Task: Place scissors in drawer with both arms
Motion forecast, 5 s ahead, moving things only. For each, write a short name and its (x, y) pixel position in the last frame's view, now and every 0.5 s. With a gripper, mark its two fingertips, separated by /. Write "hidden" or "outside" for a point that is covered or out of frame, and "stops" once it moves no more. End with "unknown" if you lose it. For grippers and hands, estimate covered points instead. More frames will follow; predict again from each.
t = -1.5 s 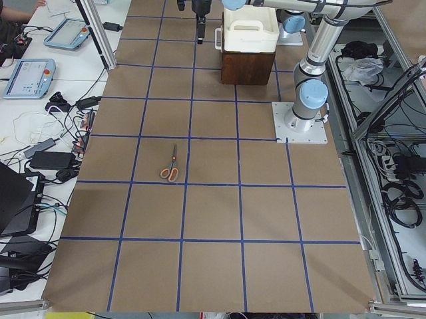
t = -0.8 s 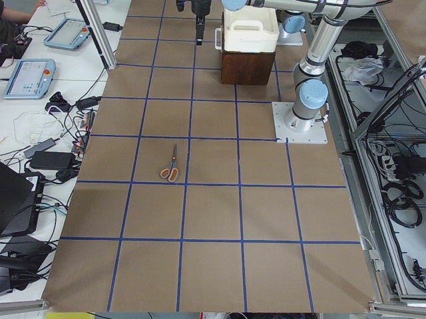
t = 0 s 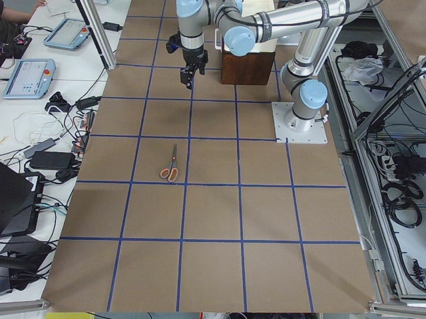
robot's left gripper: (190, 88)/(202, 75) (184, 126)/(200, 114) (174, 155)/(193, 147) (164, 159)/(183, 159) (164, 159)/(183, 161) (166, 160)/(183, 163) (168, 163)/(183, 164) (169, 164)/(183, 165) (170, 165)/(182, 165) stops
robot's right gripper: (201, 16)/(200, 9) (208, 25)/(199, 20) (211, 27)/(197, 27) (211, 34)/(197, 35) (213, 38)/(198, 41) (214, 37)/(200, 41) (217, 37)/(203, 41) (220, 40)/(206, 44) (219, 42)/(208, 45) (217, 43)/(208, 45) (213, 43)/(204, 45)

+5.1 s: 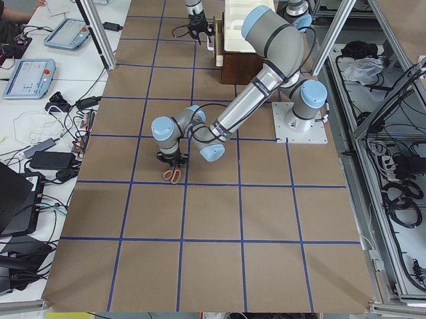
orange-handled scissors: (174, 167) (173, 165) (171, 163) (171, 159) (171, 147) (172, 136) (172, 134) (174, 124) (178, 101) (182, 79) (191, 62)
wooden drawer with white handle: (230, 45) (225, 45) (220, 45) (215, 45) (212, 45) (208, 45) stops
robot's left gripper: (173, 165)/(179, 166) (173, 165)/(179, 165) (171, 162)/(177, 163) (169, 157)/(175, 158) (170, 146)/(176, 147) (172, 135)/(179, 136) (172, 132)/(179, 133) (172, 129)/(179, 130) (175, 104)/(182, 105) (180, 79)/(187, 79) (187, 60)/(194, 59)
robot's right gripper: (211, 44)/(202, 45) (205, 45)/(196, 46) (200, 45)/(191, 46) (196, 43)/(187, 44) (192, 44)/(183, 45) (189, 44)/(179, 45) (187, 43)/(176, 44) (186, 31)/(171, 30) (192, 1)/outside outside outside

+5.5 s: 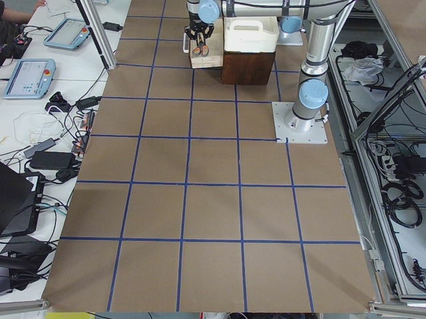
orange-handled scissors: (200, 44) (205, 42) (208, 41) (209, 42) (210, 45) (210, 47) stops
robot's left gripper: (198, 46)/(204, 46) (205, 42)/(211, 41) (207, 43)/(212, 42) (207, 44)/(212, 43) (207, 47)/(212, 46) (208, 48)/(214, 47) (204, 43)/(212, 42) (198, 37)/(208, 36) (192, 46)/(200, 41) (198, 46)/(204, 38) (203, 48)/(205, 35)

